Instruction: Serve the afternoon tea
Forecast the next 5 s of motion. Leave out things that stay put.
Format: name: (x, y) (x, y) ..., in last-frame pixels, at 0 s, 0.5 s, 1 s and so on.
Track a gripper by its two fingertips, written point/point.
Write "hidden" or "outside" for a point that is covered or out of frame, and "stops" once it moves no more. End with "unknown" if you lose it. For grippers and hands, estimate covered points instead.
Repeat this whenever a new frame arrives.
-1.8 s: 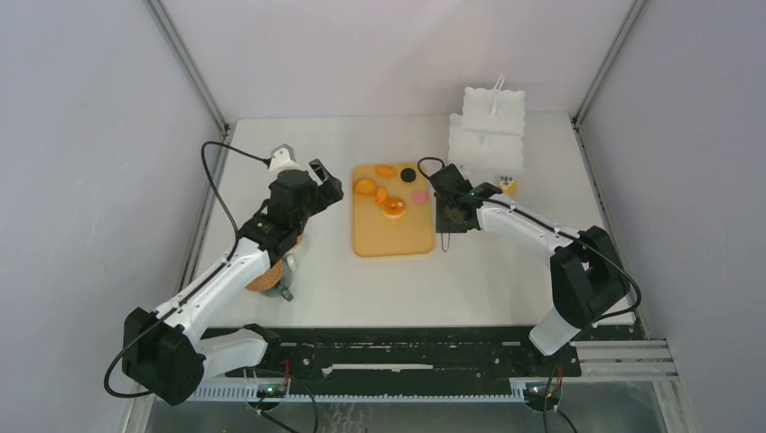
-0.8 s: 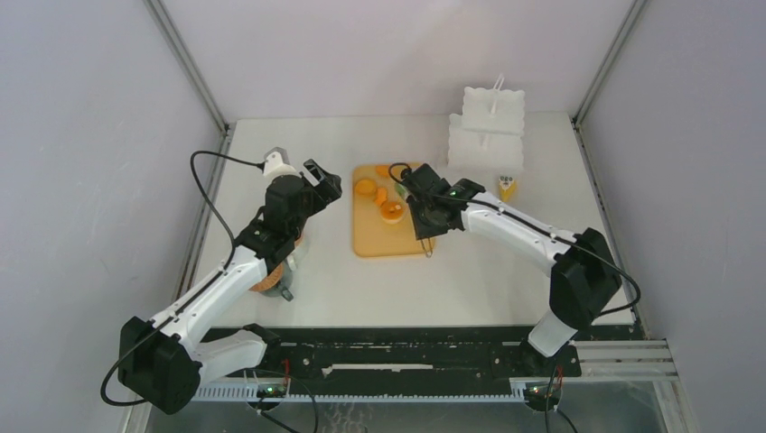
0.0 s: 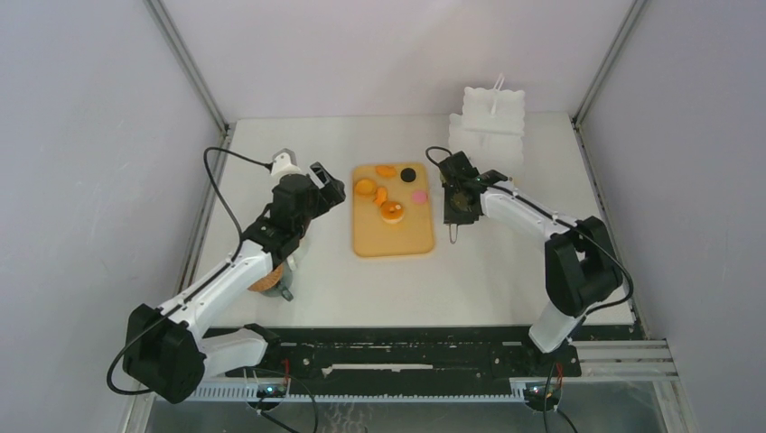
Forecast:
metal tongs: (451, 213) (455, 214) (454, 215) (453, 216) (452, 220) (455, 227) (455, 225) (450, 230) (434, 239) (413, 245) (404, 242)
right gripper: (446, 221)/(458, 221) (449, 224)/(462, 224) (448, 225)/(461, 225) (447, 226)/(460, 226) (446, 229)/(460, 229) (448, 235)/(463, 235) (449, 237)/(464, 236) (444, 242)/(460, 240) (430, 251)/(446, 247) (409, 256)/(425, 251) (401, 252)/(417, 247)

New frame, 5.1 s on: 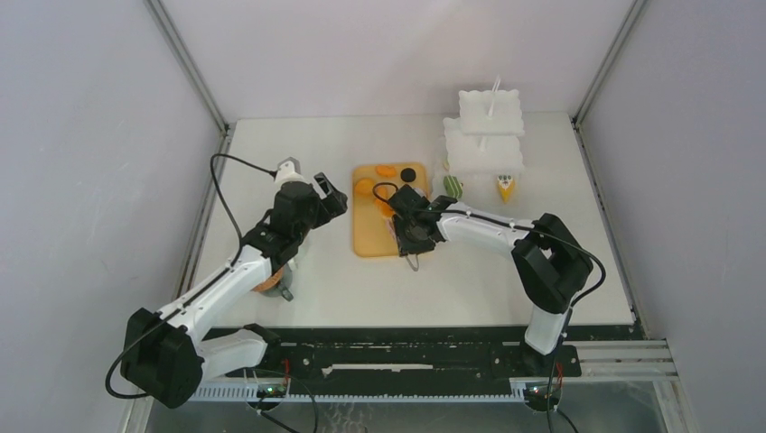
orange glazed donut: (390, 207) (388, 200) (388, 195) (390, 193) (395, 193) (405, 196) (431, 199) (468, 196) hidden hidden hidden
metal tongs: (402, 240) (401, 233) (401, 231) (401, 227) (406, 228) (415, 229) (437, 235) (473, 232) (495, 234) (508, 233) (507, 234)
right gripper: (400, 250)/(415, 245) (399, 243)/(413, 239) (398, 238)/(411, 234) (398, 235)/(411, 231) (402, 236)/(415, 233) (412, 239)/(425, 235) (433, 245)/(446, 242) (467, 242)/(479, 242) (486, 242)/(498, 244) (497, 240)/(509, 243) (497, 241)/(509, 245)

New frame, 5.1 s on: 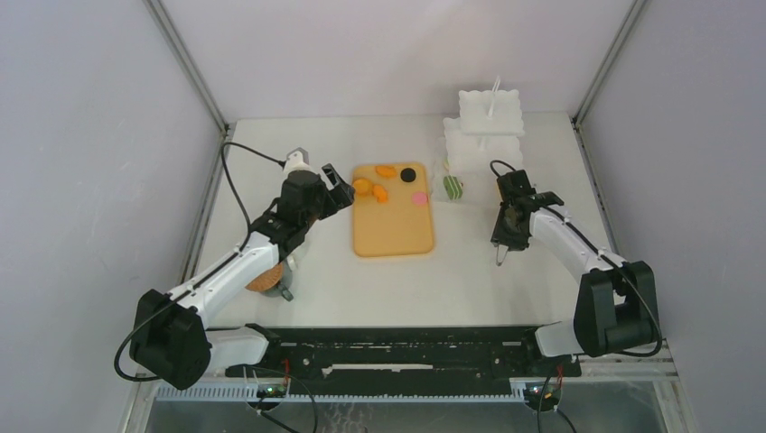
metal tongs: (506, 234) (502, 228) (498, 227) (496, 216) (495, 211) (498, 206) (518, 201) (531, 197) stops
left gripper: (335, 171)/(354, 196) (335, 171)/(354, 196) (335, 171)/(354, 196) (335, 171)/(354, 196) (335, 171)/(354, 196) (338, 169)/(357, 194) (353, 157)/(371, 184) (377, 139)/(396, 166) (417, 118)/(440, 140) (438, 128)/(459, 146) (449, 145)/(462, 156)
right gripper: (496, 242)/(509, 245) (491, 236)/(504, 239) (488, 233)/(502, 237) (486, 222)/(499, 226) (484, 217)/(497, 220) (487, 212)/(500, 216) (507, 205)/(518, 211) (520, 199)/(530, 206) (517, 196)/(528, 204) stops

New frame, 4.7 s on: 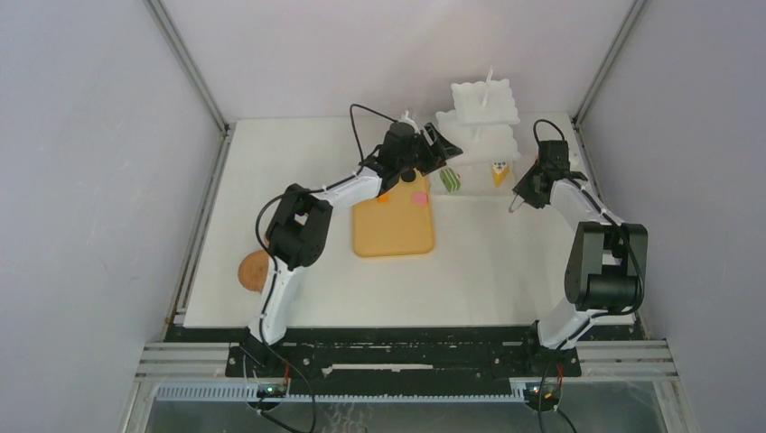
white tiered cake stand: (476, 140) (478, 140) (477, 146) (474, 157) (477, 166) (473, 166) stops
green striped cake: (450, 179) (451, 180) (448, 185) (444, 191) (442, 192) stops
yellow cake slice: (499, 173) (501, 173) (499, 182) (496, 197) (491, 209) (483, 211) (484, 214) (484, 220) stops
metal tongs: (528, 190) (531, 192) (535, 193) (537, 194) (531, 203) (517, 212) (513, 214) (511, 216) stops
left gripper: (444, 136)/(463, 152) (452, 149)/(462, 158) (448, 160)/(453, 166) (439, 169)/(442, 174) (440, 169)/(442, 174) (434, 164)/(437, 169) (435, 165)/(438, 169) (437, 166)/(439, 171) (439, 164)/(437, 171) (441, 161)/(434, 171) (442, 161)/(431, 172)
right gripper: (517, 190)/(528, 197) (520, 192)/(531, 199) (524, 193)/(535, 200) (526, 195)/(537, 201) (519, 206)/(531, 212) (507, 218)/(519, 222) (503, 219)/(515, 223) (502, 221)/(514, 225) stops

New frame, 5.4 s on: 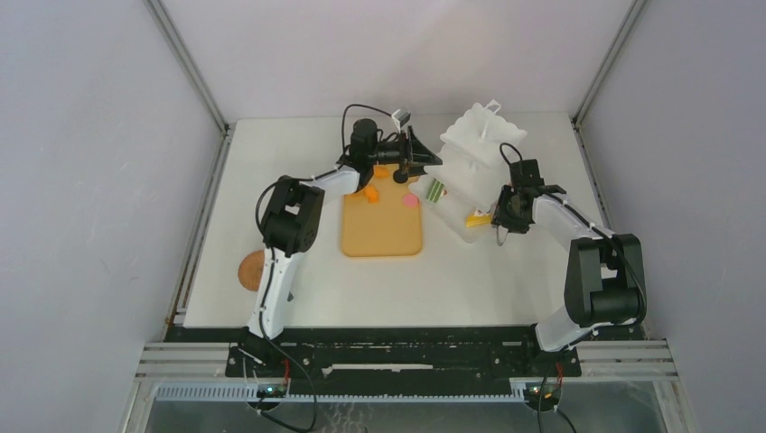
left gripper: (443, 161)/(430, 173) (446, 162)/(430, 175) (450, 164)/(432, 177) (451, 166)/(433, 179) (451, 168)/(433, 180) (451, 170)/(433, 182) (448, 172)/(431, 184) (445, 175)/(429, 187) (442, 177)/(427, 189) (439, 182)/(424, 194) (437, 187)/(421, 198)

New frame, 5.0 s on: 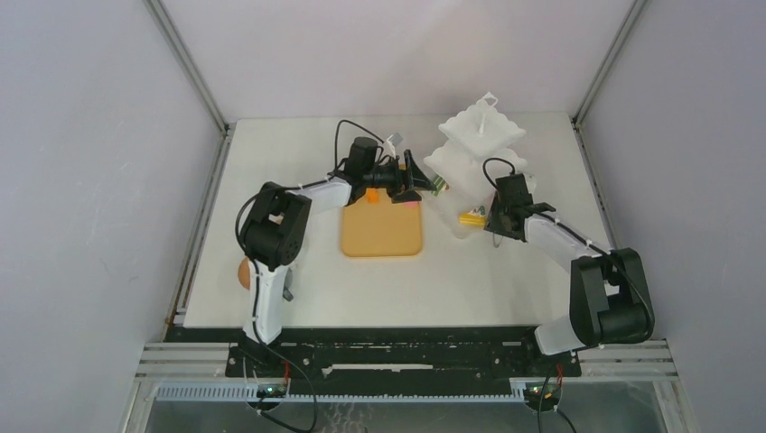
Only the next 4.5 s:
metal tongs: (498, 220) (499, 222) (495, 231) (495, 232) (493, 228) (491, 232) (452, 255) (407, 251) (385, 249) (386, 248)
left gripper: (437, 188)/(421, 199) (437, 183)/(423, 194) (435, 182)/(421, 193) (432, 181)/(417, 193) (427, 177)/(412, 189) (416, 171)/(401, 183) (391, 180)/(373, 195) (370, 191)/(353, 205) (361, 199)/(342, 213) (360, 199)/(340, 214)
right gripper: (488, 227)/(504, 231) (491, 228)/(509, 232) (490, 234)/(507, 238) (490, 239)/(504, 243) (493, 238)/(505, 243) (492, 242)/(503, 247) (455, 265)/(468, 266) (408, 258)/(421, 256) (388, 257)/(401, 253) (386, 255)/(399, 252)

